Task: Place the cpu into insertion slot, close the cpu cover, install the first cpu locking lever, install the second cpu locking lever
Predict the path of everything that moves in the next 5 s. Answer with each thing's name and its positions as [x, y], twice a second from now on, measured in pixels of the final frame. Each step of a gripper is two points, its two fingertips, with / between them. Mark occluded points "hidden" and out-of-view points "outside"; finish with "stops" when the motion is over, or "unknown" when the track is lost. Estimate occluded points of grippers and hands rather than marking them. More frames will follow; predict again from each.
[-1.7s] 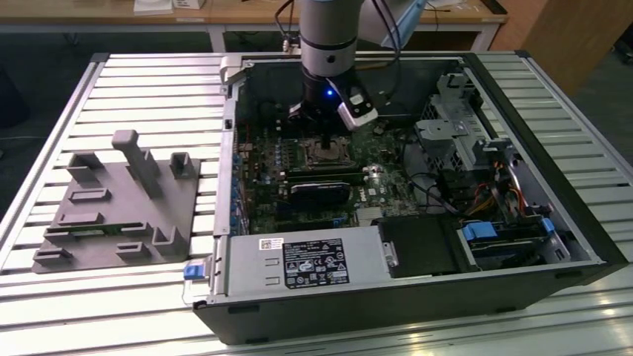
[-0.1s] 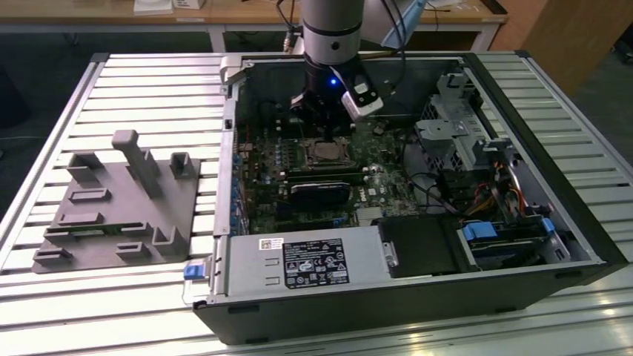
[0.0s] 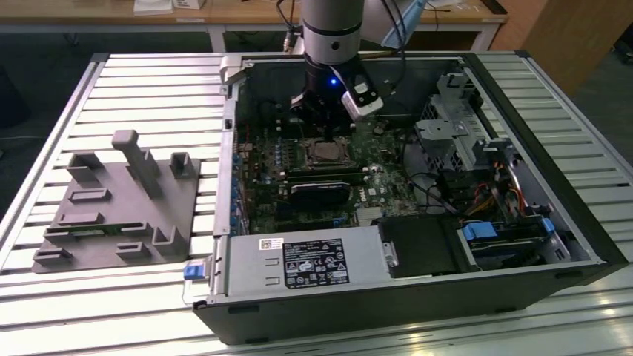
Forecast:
gripper: [329, 144]/[329, 144] [329, 144]/[329, 144] [329, 144]/[329, 144] [329, 142]/[329, 142] [330, 139]/[329, 139] [330, 136]/[330, 136] [330, 136]/[330, 136] [330, 136]/[329, 136] [325, 137]/[324, 137] [317, 137]/[317, 137] [310, 138]/[309, 138]

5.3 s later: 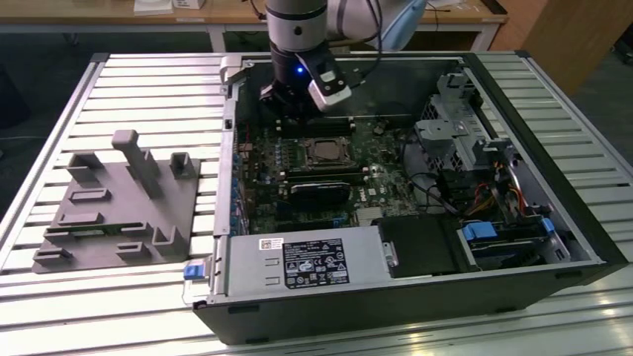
metal cpu locking lever: [295, 131] [295, 131] [295, 131] [297, 129] [298, 127] [298, 127] [298, 127] [299, 127] [303, 126] [309, 125] [318, 130]
gripper: [305, 138]/[305, 138] [300, 138]/[300, 138] [299, 134]/[298, 134] [296, 131]/[296, 131] [293, 127]/[293, 127] [292, 124]/[292, 124] [292, 122]/[292, 122] [293, 122]/[293, 122] [299, 123]/[299, 123] [308, 122]/[307, 122] [313, 122]/[312, 122]

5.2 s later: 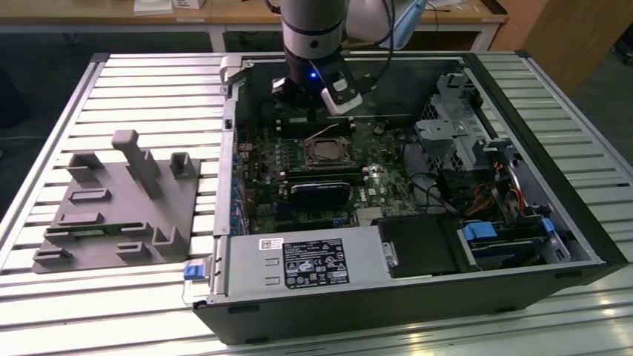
gripper: [313, 123]/[313, 123] [314, 124]/[314, 124] [316, 125]/[315, 125] [317, 126]/[317, 126] [320, 127]/[319, 127] [324, 128]/[324, 128] [328, 129]/[327, 129] stops

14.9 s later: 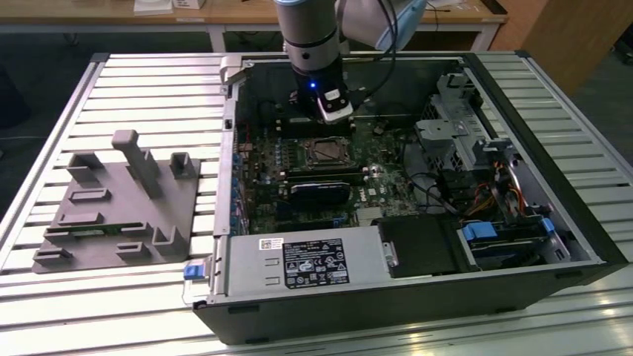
gripper: [331, 134]/[330, 134] [331, 132]/[331, 132] [331, 132]/[331, 132] [331, 134]/[331, 134] [333, 138]/[333, 138] [335, 141]/[335, 141] [334, 144]/[334, 144] [332, 147]/[332, 147] [331, 150]/[331, 150] stops

